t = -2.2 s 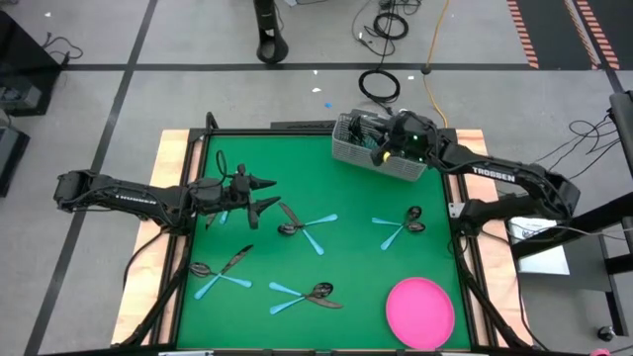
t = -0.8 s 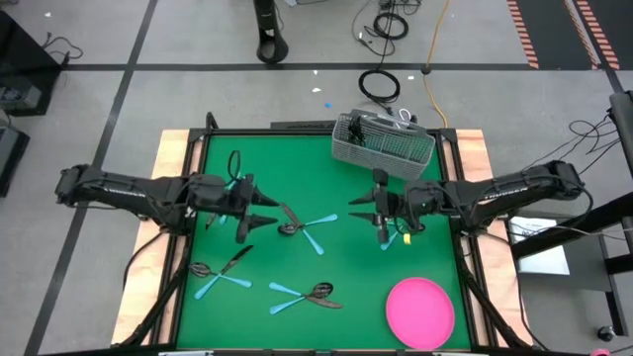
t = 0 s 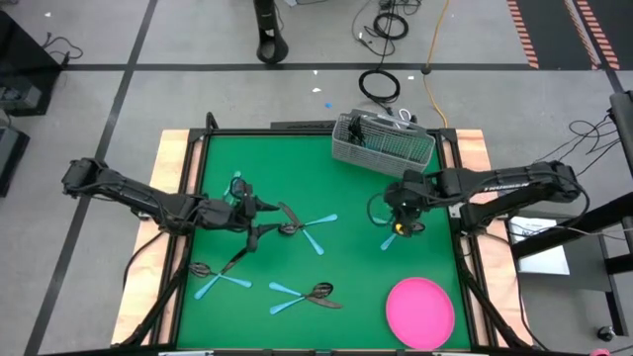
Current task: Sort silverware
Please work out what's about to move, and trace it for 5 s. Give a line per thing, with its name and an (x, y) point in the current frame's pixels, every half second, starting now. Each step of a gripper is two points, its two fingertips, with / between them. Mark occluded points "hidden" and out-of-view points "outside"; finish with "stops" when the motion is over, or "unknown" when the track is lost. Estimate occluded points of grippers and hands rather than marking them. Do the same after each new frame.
blue-handled spoon: (399, 223) (399, 223) (399, 223) (399, 223) (399, 223) (399, 223) (398, 220) (395, 194) (397, 154) (408, 132) (405, 136)
robot's right gripper: (392, 212)/(393, 206) (386, 210)/(387, 204) (351, 239)/(351, 232) (381, 240)/(380, 234) (395, 228)/(396, 222) (395, 228)/(396, 223) (398, 224)/(398, 224) (395, 200)/(395, 200) (397, 154)/(397, 154) (414, 127)/(414, 127) (409, 132)/(409, 132)

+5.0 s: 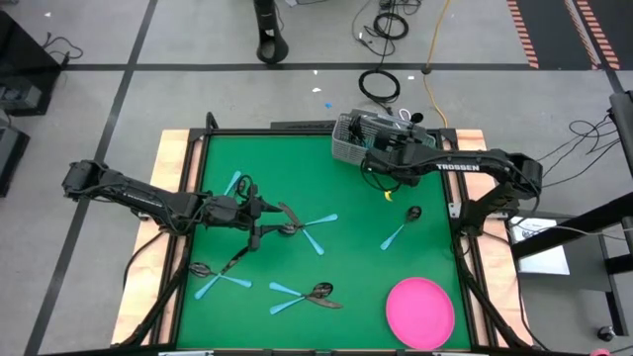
blue-handled spoon: (405, 136) (405, 142) (402, 148) stops
blue-handled spoon: (302, 299) (302, 299) (302, 299) (302, 299) (302, 299) (302, 299) (302, 299) (301, 298) (301, 292) (302, 284) hidden
robot's left gripper: (282, 211)/(283, 227) (282, 211)/(283, 226) (282, 211)/(283, 226) (284, 214)/(284, 229) (285, 220)/(284, 236) (285, 222)/(283, 239) (284, 228)/(282, 244) stops
robot's right gripper: (409, 132)/(409, 132) (405, 141)/(401, 140) (403, 140)/(398, 139) (354, 167)/(350, 165) (309, 248)/(308, 242) (305, 279)/(304, 270) (300, 299)/(298, 291) (303, 300)/(302, 292) (306, 294)/(306, 293) (320, 267)/(320, 267) (367, 195)/(367, 195)

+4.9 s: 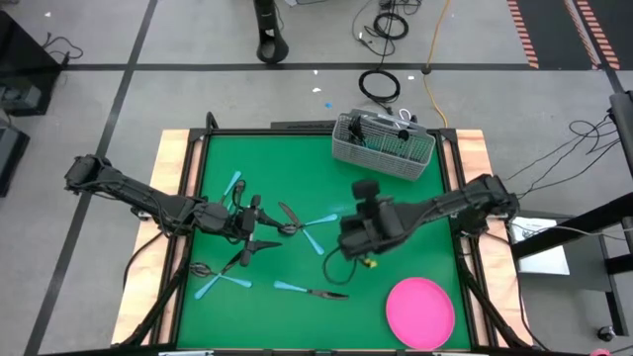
blue-handled spoon: hidden hidden (389, 133) (397, 130) (410, 141) (404, 148) (397, 151) (390, 149) stops
robot's right gripper: (364, 204)/(364, 204) (372, 153)/(372, 153) (395, 117)/(395, 117) (399, 118)/(399, 118) (418, 135)/(418, 135) (406, 144)/(406, 144) (402, 148)/(397, 147) (401, 148)/(393, 146) (397, 139)/(390, 135) (346, 150)/(348, 142) (312, 198)/(313, 190)

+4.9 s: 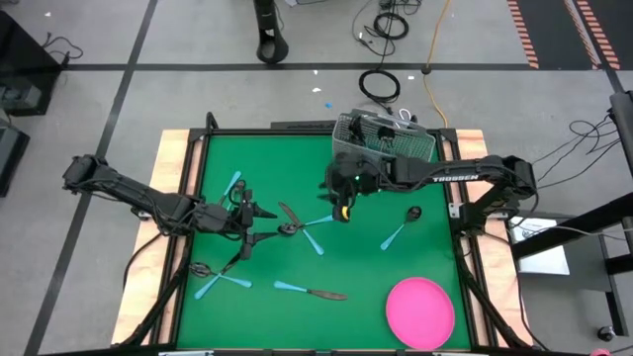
blue-handled spoon: (232, 201) (232, 201) (232, 201) (232, 201) (232, 201) (233, 201) (237, 198) (245, 184) (248, 178) (250, 175) (252, 172)
robot's left gripper: (277, 218)/(277, 234) (273, 217)/(274, 233) (240, 203)/(250, 211) (229, 198)/(241, 204) (229, 196)/(241, 203) (232, 196)/(241, 201) (239, 197)/(239, 198) (248, 182)/(248, 182) (258, 166)/(258, 166) stops
robot's right gripper: (318, 196)/(319, 188) (279, 181)/(281, 173) (256, 176)/(257, 169) (265, 180)/(266, 174) (271, 188)/(271, 181) (273, 191)/(273, 184) (275, 194)/(275, 187) (270, 192)/(270, 186) (262, 187)/(262, 181) (254, 184)/(254, 178) (251, 181)/(250, 175)

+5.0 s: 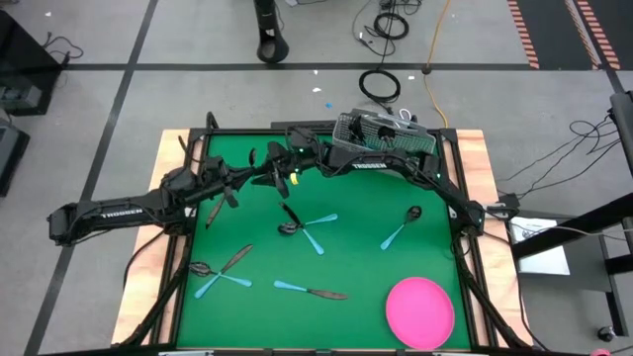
blue-handled spoon: (252, 172) (257, 169) (263, 166) (276, 162) (318, 156) (360, 151) (386, 148) stops
robot's left gripper: (255, 169)/(255, 169) (255, 170)/(256, 171) (254, 167)/(257, 174) (249, 167)/(253, 177) (254, 187)/(260, 196) (259, 192)/(265, 203) (260, 193)/(265, 203) (260, 192)/(265, 203) (262, 194)/(266, 205) (265, 201)/(268, 214) (261, 221)/(265, 234)
robot's right gripper: (251, 181)/(250, 175) (249, 178)/(249, 178) (252, 176)/(252, 176) (274, 158)/(274, 158) (334, 130)/(334, 130) (381, 131)/(381, 131) (389, 141)/(389, 141) (395, 146)/(397, 144) (385, 139)/(390, 136) (357, 157)/(358, 153) (348, 193)/(348, 188)

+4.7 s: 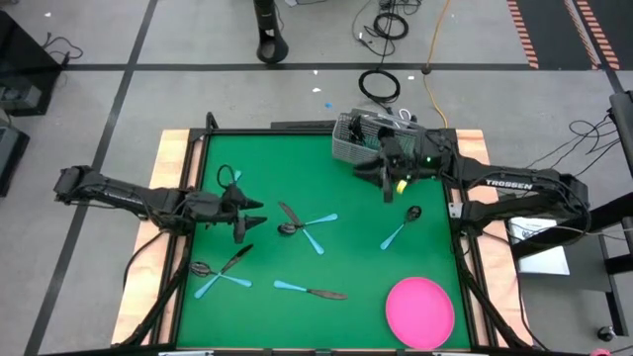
blue-handled spoon: (220, 275) (220, 275) (220, 275) (220, 275) (220, 275) (220, 275) (220, 275) (220, 275) (222, 274) (232, 264) (239, 247)
robot's left gripper: (263, 206)/(267, 219) (252, 240)/(255, 254) (224, 259)/(226, 275) (212, 263)/(212, 279) (208, 265)/(208, 279) (214, 270)/(212, 280) (214, 266)/(212, 276) (213, 267)/(210, 277) (210, 272)/(210, 272) (223, 266)/(223, 267) (265, 237)/(265, 238)
robot's right gripper: (352, 174)/(353, 169) (343, 206)/(343, 200) (332, 225)/(331, 219) (331, 225)/(331, 219) (331, 224)/(330, 218) (331, 224)/(330, 218) (331, 224)/(330, 218) (331, 224)/(330, 218) (331, 224)/(330, 218) (331, 224)/(330, 218) (321, 229)/(320, 223)

